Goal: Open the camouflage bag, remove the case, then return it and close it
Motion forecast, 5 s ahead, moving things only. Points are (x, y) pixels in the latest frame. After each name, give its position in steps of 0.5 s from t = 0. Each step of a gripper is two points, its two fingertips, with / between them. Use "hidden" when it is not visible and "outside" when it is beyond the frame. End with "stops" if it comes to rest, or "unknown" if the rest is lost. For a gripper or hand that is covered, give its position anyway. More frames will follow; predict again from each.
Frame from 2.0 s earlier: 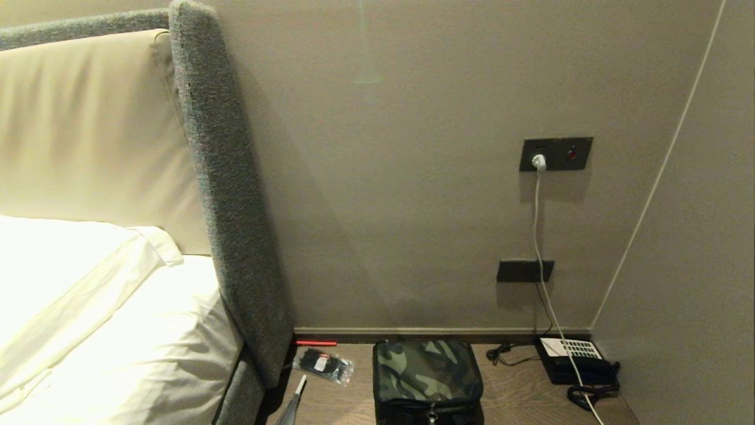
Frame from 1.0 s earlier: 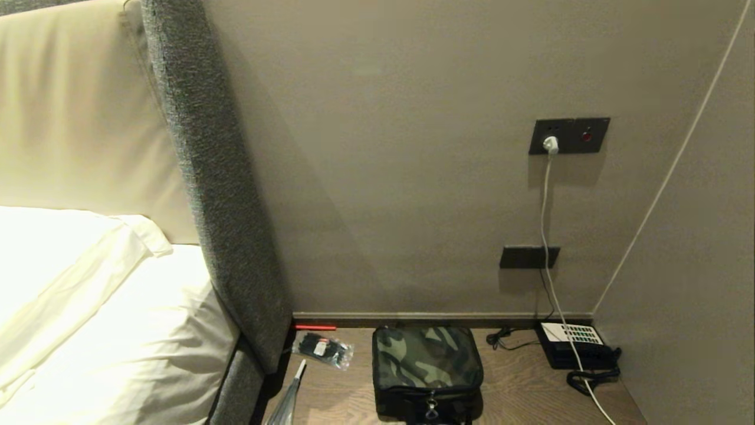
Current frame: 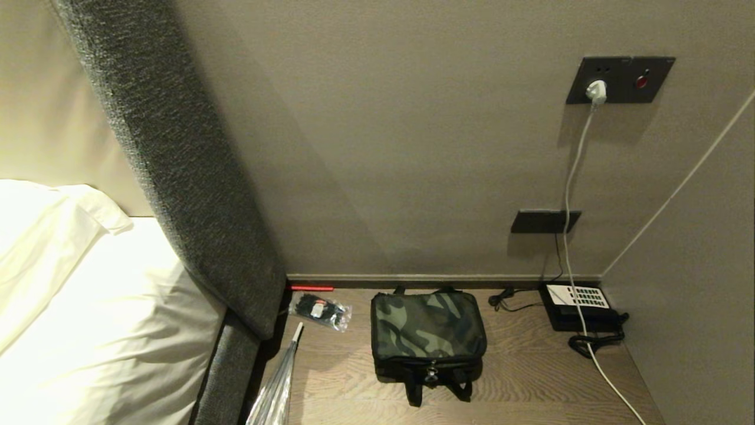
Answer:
camouflage bag: (428, 339) (429, 320) (430, 304) (432, 288) (435, 275) (437, 261) (439, 255) stops
robot's right gripper: outside outside outside outside outside outside outside outside outside outside (559, 316)/(560, 316)

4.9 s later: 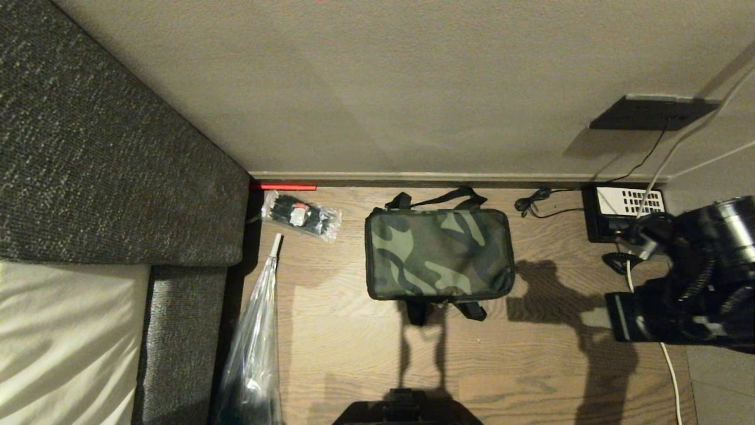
robot's right gripper: (580, 318)/(581, 318) (493, 326)/(494, 326) (468, 322)/(469, 322) (454, 332)/(481, 329) (437, 316)/(474, 318) (422, 308)/(461, 312) (428, 304)/(468, 304) (434, 303)/(464, 303) (449, 303)/(450, 303) stops

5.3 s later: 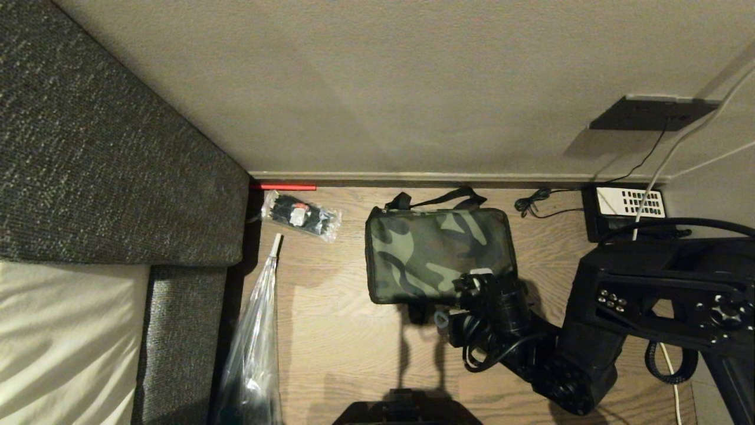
robot's right gripper: (453, 317)/(454, 317) (460, 318)/(461, 318) (466, 318)/(467, 318) (477, 316)/(478, 315) (494, 310)/(495, 310) (503, 310)/(504, 309) (510, 310)/(511, 310) (518, 311)/(519, 311) (516, 308)/(517, 308) (520, 302)/(521, 302) (521, 298)/(522, 297)

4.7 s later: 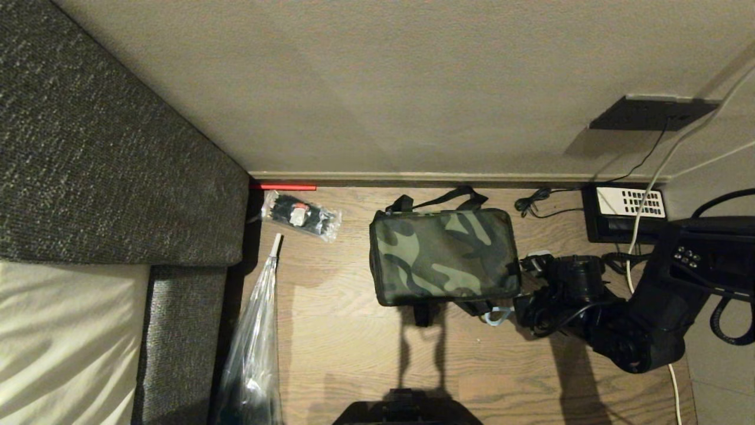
robot's right gripper: (520, 299)/(521, 299) (523, 297)/(523, 296) (528, 294)/(529, 294) (530, 289)/(531, 289) (528, 284)/(529, 284) (528, 289)/(528, 288) (524, 284)/(525, 284) (514, 294)/(538, 285) (521, 300)/(555, 292) (521, 271)/(557, 279) (534, 256)/(570, 287)

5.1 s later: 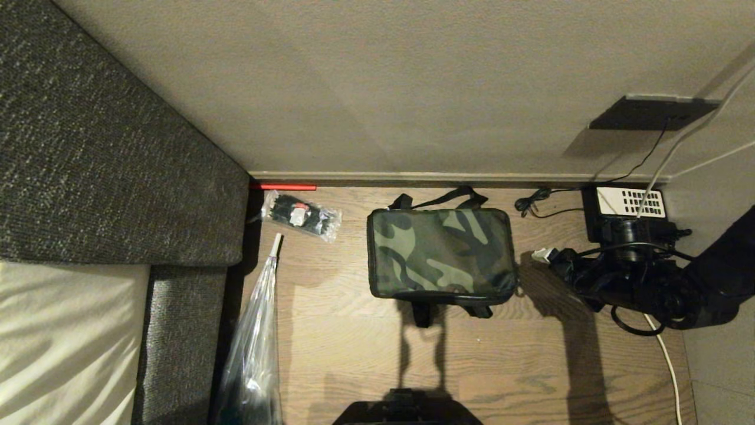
robot's right gripper: (533, 257)/(568, 290) (513, 257)/(543, 296) (503, 259)/(533, 296) (522, 264)/(565, 283) (543, 293)/(580, 281) (535, 318)/(557, 292) (524, 322)/(540, 292) (516, 315)/(528, 285) (518, 311)/(525, 276) (514, 317)/(517, 279) (511, 311)/(514, 274)

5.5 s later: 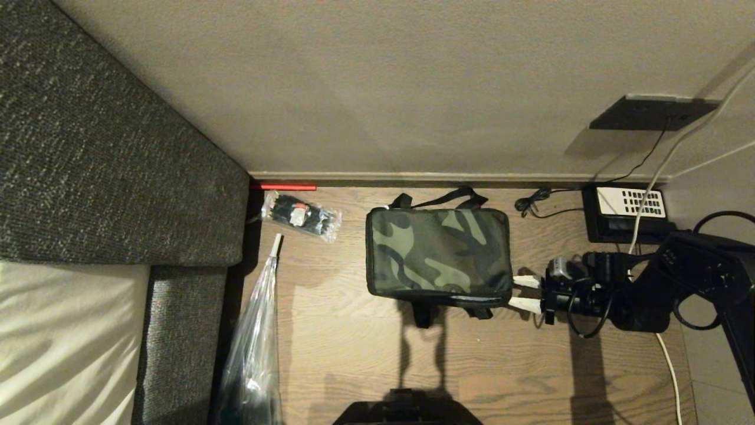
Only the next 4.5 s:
robot's right gripper: (508, 301)/(510, 283) (508, 292)/(508, 291) (512, 290)/(512, 289) (511, 296)/(514, 283) (506, 302)/(510, 275) (502, 300)/(507, 267) (503, 293)/(506, 273) (505, 284)/(505, 282) (512, 278)/(512, 277) (515, 270)/(515, 268)

